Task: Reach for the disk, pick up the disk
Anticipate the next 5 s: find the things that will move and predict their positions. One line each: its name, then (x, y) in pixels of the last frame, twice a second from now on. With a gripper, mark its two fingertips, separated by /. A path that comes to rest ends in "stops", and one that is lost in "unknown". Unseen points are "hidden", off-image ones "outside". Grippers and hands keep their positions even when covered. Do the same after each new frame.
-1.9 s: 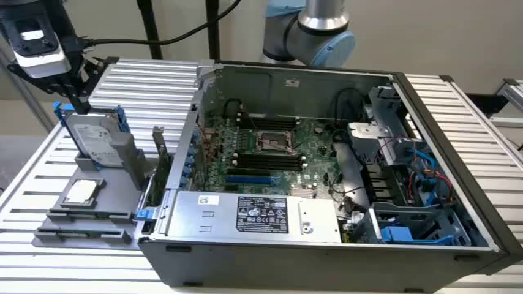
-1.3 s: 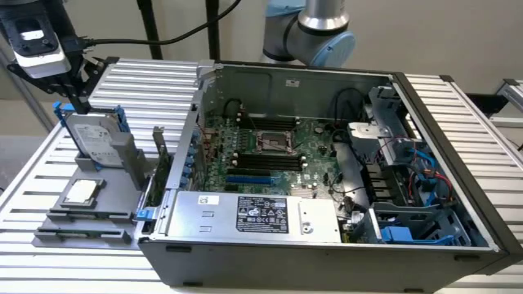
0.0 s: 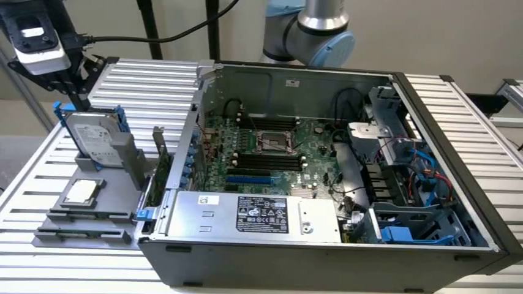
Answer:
gripper: (85, 108)/(85, 108) (80, 104)/(79, 104) (70, 100)/(69, 100) stops

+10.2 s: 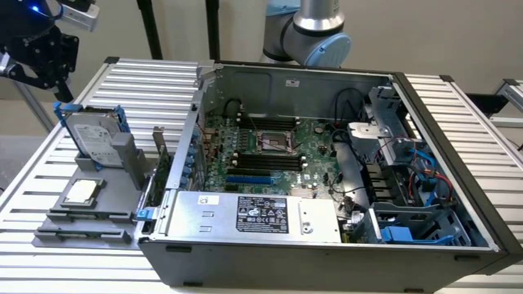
gripper: (67, 99)/(67, 100) (67, 99)/(67, 100) (67, 100)/(67, 100) (67, 100)/(67, 100) (70, 97)/(65, 103) (73, 94)/(62, 107) (76, 96)/(63, 112) (78, 100)/(66, 116) (80, 104)/(68, 120) (82, 108)/(71, 124) (84, 112)/(73, 128)

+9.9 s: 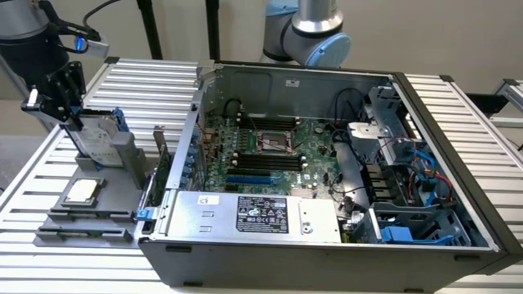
hard disk in blue caddy: (98, 138) (98, 138) (98, 136) (94, 128) (90, 119) (85, 109) (81, 100) (86, 90) (90, 79) (95, 69) (107, 65)
gripper: (83, 120)/(77, 129) (83, 120)/(77, 129) (81, 118)/(76, 126) (76, 108)/(70, 117) (70, 98)/(64, 107) (64, 88)/(57, 97) (59, 78)/(52, 86) (57, 67)/(49, 75) (62, 55)/(54, 63) (71, 43)/(64, 51) (81, 33)/(74, 41)

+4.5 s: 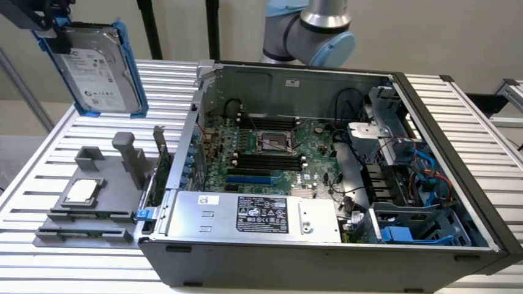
hard disk in blue caddy: (95, 69) (107, 65) (119, 60) (131, 56) (145, 57) (160, 58) (174, 59) (191, 62) (209, 65) (226, 69) (243, 72)
gripper: (71, 43)/(64, 51) (81, 33)/(74, 41) (93, 27)/(86, 35) (107, 27)/(101, 36) (121, 27)/(116, 36) (136, 27)/(131, 36) (153, 28)/(148, 37) (170, 31)/(166, 40) (189, 33)/(186, 43) (207, 36)/(205, 46) (222, 41)/(221, 51)

